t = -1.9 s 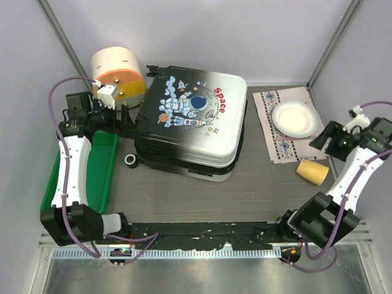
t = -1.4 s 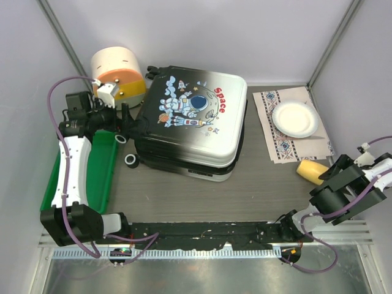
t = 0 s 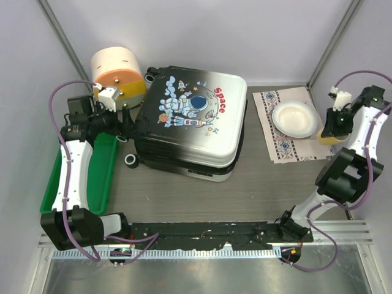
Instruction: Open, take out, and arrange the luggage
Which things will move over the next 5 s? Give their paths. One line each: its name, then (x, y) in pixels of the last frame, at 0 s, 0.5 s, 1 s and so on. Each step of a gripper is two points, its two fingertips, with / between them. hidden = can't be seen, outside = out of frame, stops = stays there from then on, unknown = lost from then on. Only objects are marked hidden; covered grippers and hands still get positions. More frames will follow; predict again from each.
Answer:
black and white space-print suitcase: (191, 121) (191, 121) (191, 121) (191, 121) (191, 121) (191, 121) (190, 122) (186, 131) (199, 133) (200, 136) (198, 137)
yellow mug: (331, 135) (323, 142) stops
green plastic tray: (82, 171) (82, 171) (82, 171) (82, 171) (82, 171) (82, 171) (82, 171) (83, 170) (88, 169) stops
robot's left gripper: (122, 122)/(138, 127) (120, 124)/(137, 128) (120, 125)/(137, 129) (120, 128)/(137, 132) (116, 127)/(134, 126) (121, 150)/(135, 141) (128, 165)/(140, 153) (128, 163)/(139, 150) (138, 142)/(150, 135) (127, 134)/(141, 128) (118, 138)/(132, 131)
robot's right gripper: (323, 137)/(325, 137) (315, 143)/(317, 143) (311, 146)/(313, 145) (306, 146)/(321, 144) (307, 104)/(324, 100) (255, 72)/(266, 71) (234, 85)/(239, 85) (229, 122)/(230, 122) (248, 140)/(250, 139) (249, 146)/(253, 145) (269, 153)/(276, 149)

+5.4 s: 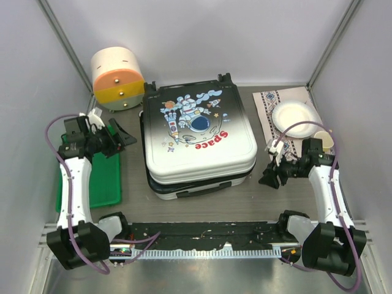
black and white space-print suitcase: (198, 137) (209, 134) (205, 117) (205, 116) (205, 116) (205, 116) (205, 116) (205, 116) (206, 114) stops
robot's left gripper: (125, 147)/(136, 139) (151, 142)/(161, 135) (146, 124)/(156, 116) (142, 126)/(154, 119) (142, 127)/(154, 121) (142, 129)/(154, 125) (182, 167)/(183, 185) (210, 168)/(211, 185) (216, 163)/(218, 178) (220, 157)/(224, 173) (219, 155)/(224, 173)
robot's right gripper: (259, 181)/(263, 173) (256, 172)/(261, 166) (253, 154)/(259, 149) (259, 159)/(269, 155) (249, 154)/(256, 149) (258, 148)/(259, 148) stops

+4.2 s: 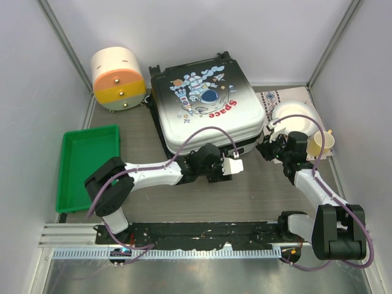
black and white space-print suitcase: (206, 111) (206, 111) (206, 111) (206, 111) (206, 111) (206, 111) (206, 111) (205, 112) (199, 114) (194, 112) (189, 109)
robot's left gripper: (220, 159)/(222, 174) (219, 156)/(224, 173) (220, 154)/(225, 172) (218, 143)/(225, 162) (221, 156)/(224, 175) (223, 156)/(226, 174) (226, 155)/(229, 167) (222, 158)/(223, 162) (203, 167)/(203, 170) (193, 165)/(193, 168) (189, 159)/(189, 162)
robot's right gripper: (257, 146)/(257, 146) (256, 147)/(257, 146) (256, 146)/(257, 146) (256, 147)/(257, 146) (256, 147)/(257, 146) (256, 147)/(257, 146) (256, 147)/(257, 146) (255, 148)/(256, 147) (255, 155)/(255, 155) (250, 142)/(250, 142) (243, 133)/(243, 133)

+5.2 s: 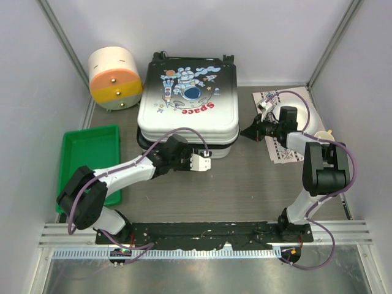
black and white space-print suitcase: (188, 107) (198, 107) (203, 107) (203, 107) (203, 107) (203, 107) (212, 115) (219, 124) (219, 125) (219, 125) (215, 124)
robot's left gripper: (187, 156)/(188, 164) (176, 136)/(186, 156) (134, 104)/(148, 102) (144, 122)/(150, 121) (145, 126)/(153, 124) (148, 114)/(155, 113) (161, 127)/(161, 127) (161, 137)/(174, 138) (147, 81)/(158, 82) (161, 83)/(165, 84) (155, 115)/(155, 115)
robot's right gripper: (242, 132)/(243, 132) (257, 121)/(260, 119) (272, 105)/(282, 103) (262, 103)/(272, 100) (263, 117)/(273, 114) (263, 125)/(274, 122) (271, 134)/(281, 134) (279, 152)/(288, 154) (275, 156)/(277, 157) (268, 156)/(269, 156) (266, 138)/(266, 138)

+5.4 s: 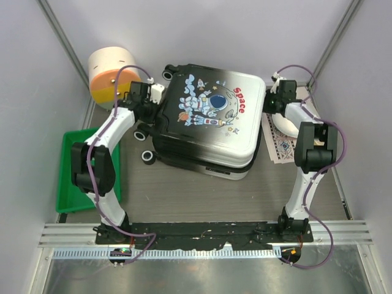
black and white space-print suitcase: (208, 120) (211, 115) (212, 114) (210, 114) (211, 114) (216, 113) (217, 112) (218, 111) (220, 109) (220, 109) (224, 106)
robot's left gripper: (155, 120)/(155, 120) (163, 115)/(167, 116) (131, 106)/(145, 110) (137, 128)/(144, 142) (147, 132)/(148, 141) (155, 136)/(157, 148) (154, 132)/(156, 148) (144, 121)/(147, 138) (164, 123)/(165, 138) (165, 124)/(166, 134) (171, 94)/(174, 105)
robot's right gripper: (259, 109)/(259, 109) (257, 93)/(260, 93) (275, 90)/(286, 89) (242, 141)/(247, 137) (234, 142)/(238, 136) (240, 178)/(244, 170) (243, 170)/(245, 166) (247, 163)/(249, 159) (243, 160)/(248, 152) (242, 157)/(248, 149) (231, 147)/(236, 139)

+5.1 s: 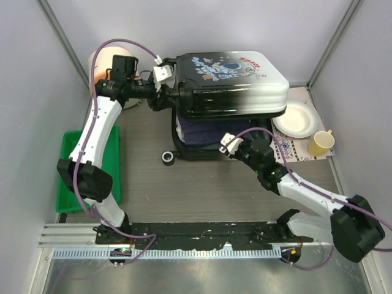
black and white space-print suitcase: (225, 105) (220, 97) (218, 88) (217, 83) (222, 83) (227, 84) (229, 86) (230, 85) (227, 85) stops
robot's left gripper: (171, 92)/(175, 104) (143, 80)/(157, 92) (173, 120)/(179, 138) (210, 144)/(209, 157) (208, 160)/(208, 160) (208, 162)/(208, 162) (210, 165)/(209, 175) (211, 163)/(211, 179) (212, 160)/(212, 180) (153, 122)/(168, 129) (110, 154)/(127, 149)
robot's right gripper: (230, 143)/(236, 136) (221, 92)/(229, 85) (228, 42)/(239, 36) (234, 23)/(247, 16) (246, 18)/(259, 12) (254, 21)/(270, 14) (256, 25)/(275, 17) (254, 20)/(274, 10) (246, 59)/(264, 50) (251, 49)/(271, 38) (253, 81)/(273, 71)

